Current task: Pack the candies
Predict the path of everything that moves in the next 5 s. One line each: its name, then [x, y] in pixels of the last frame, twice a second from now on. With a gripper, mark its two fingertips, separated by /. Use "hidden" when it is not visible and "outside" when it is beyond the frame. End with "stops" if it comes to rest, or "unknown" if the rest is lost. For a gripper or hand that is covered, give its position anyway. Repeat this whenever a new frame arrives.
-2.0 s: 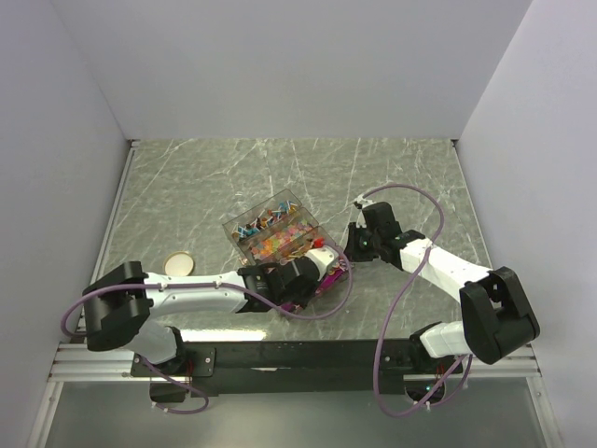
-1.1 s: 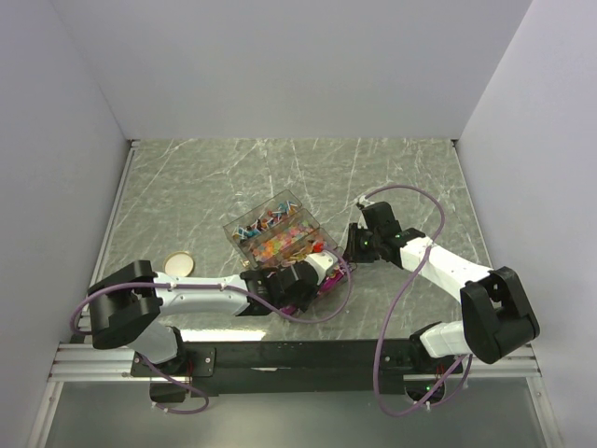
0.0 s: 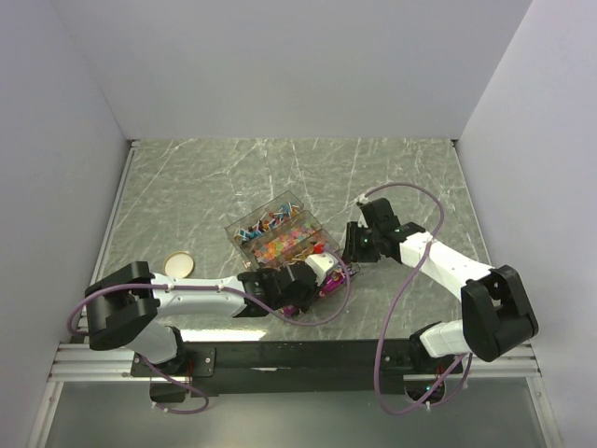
magenta plastic scoop: [322, 288] [323, 286] [324, 284] [290, 254] [252, 225] [228, 214] [220, 208] [223, 206] [229, 205] stops
robot's left gripper: [313, 290]/[318, 295] [313, 288]/[318, 294] [312, 289]/[317, 295] [287, 260]/[293, 265] [237, 228]/[244, 231] [209, 221]/[216, 224] [206, 219]/[213, 223] [209, 218]/[215, 223] stops
robot's right gripper: [342, 259]/[353, 259] [339, 252]/[356, 253] [341, 229]/[367, 231] [355, 228]/[383, 231] [351, 241]/[378, 243] [353, 242]/[380, 241] [355, 243]/[382, 241] stops

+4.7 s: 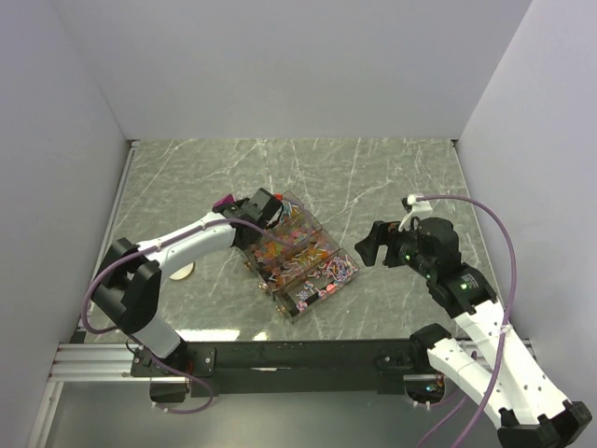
magenta plastic scoop: [230, 207] [230, 208] [231, 201] [246, 208] [275, 241] [284, 252] [284, 256] [289, 258] [294, 259] [294, 260] [286, 256]
robot's left gripper: [213, 216]/[216, 223] [213, 217]/[215, 224] [212, 209]/[216, 216] [235, 218]/[242, 224] [263, 251]/[267, 258] [271, 256]/[275, 263] [269, 261]/[274, 271] [261, 252]/[272, 272] [267, 260]/[274, 278] [269, 266]/[271, 273] [266, 271]/[269, 276]
robot's right gripper: [357, 245]/[385, 241] [357, 246]/[386, 243] [355, 248]/[382, 244] [333, 233]/[354, 233] [309, 225]/[323, 230] [306, 232]/[308, 233] [309, 241]/[309, 241] [314, 243]/[314, 243] [317, 243]/[317, 243] [317, 245]/[317, 245] [317, 246]/[321, 249]

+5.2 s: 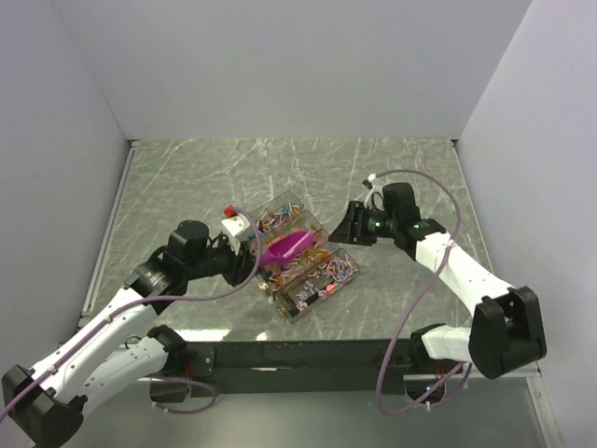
clear compartment candy box: [291, 253] [293, 252] [299, 250] stops
magenta plastic scoop: [281, 251] [271, 241] [271, 253] [273, 263] [274, 264] [276, 264] [279, 265] [282, 265] [286, 265] [296, 260] [305, 259]
robot's left gripper: [259, 263]/[263, 268] [249, 251]/[254, 256] [246, 259]/[251, 265] [253, 269]/[257, 275] [259, 266]/[263, 272] [261, 262]/[265, 269] [264, 262]/[268, 269] [266, 262]/[269, 268] [272, 262]/[276, 268] [285, 257]/[288, 264] [295, 260]/[299, 266]
robot's right gripper: [329, 238]/[340, 240] [350, 255]/[361, 253] [355, 260]/[356, 260] [367, 255]/[368, 255] [365, 255]/[369, 254] [354, 240]/[367, 235] [344, 239]/[350, 236] [348, 236]/[348, 236] [347, 236]/[347, 236] stops

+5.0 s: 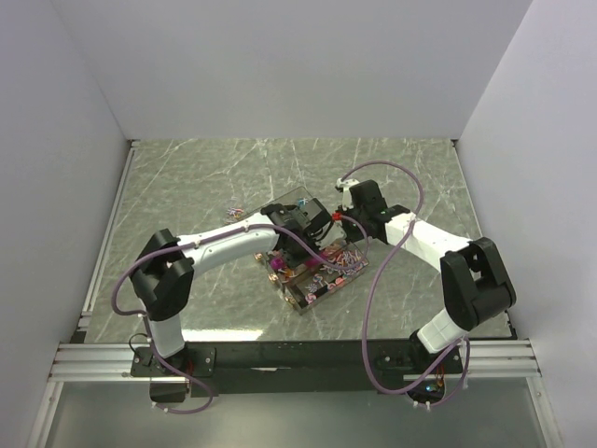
magenta plastic scoop: [305, 259] [307, 260] [307, 262] [304, 262] [299, 258] [266, 236] [230, 220] [214, 217] [217, 216] [223, 215] [226, 215]
robot's left gripper: [293, 261]/[296, 267] [297, 263]/[301, 268] [293, 265]/[297, 271] [289, 265]/[293, 270] [285, 264]/[290, 270] [260, 245]/[266, 250] [212, 231]/[219, 234] [198, 230]/[205, 234] stops
robot's right gripper: [343, 236]/[343, 236] [343, 236]/[343, 236] [343, 236]/[343, 236] [343, 236]/[343, 236] [340, 237]/[345, 236] [337, 231]/[361, 224] [343, 226]/[371, 221] stops

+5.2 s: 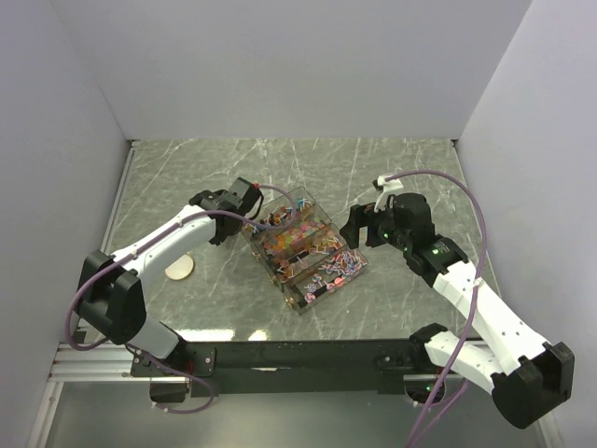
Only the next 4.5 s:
clear compartment candy box: [300, 247] [300, 247] [300, 247] [300, 247] [300, 247] [300, 247] [301, 248] [303, 254] [305, 258] [305, 259]
magenta plastic scoop: [228, 215] [233, 217] [234, 217] [243, 225] [257, 238] [262, 245] [260, 245] [260, 249] [262, 253] [267, 254]
robot's left gripper: [199, 227]/[203, 233] [199, 224]/[203, 230] [197, 222]/[201, 228] [206, 224]/[211, 231] [236, 245]/[240, 252] [242, 250]/[247, 256] [240, 248]/[245, 254] [238, 252]/[243, 258] [244, 257]/[247, 263] [248, 254]/[252, 261]
robot's right gripper: [341, 230]/[368, 223] [341, 230]/[368, 223] [341, 230]/[367, 223] [338, 234]/[364, 227] [335, 221]/[350, 218] [323, 218]/[332, 215] [325, 218]/[326, 218] [331, 225]/[331, 225] stops

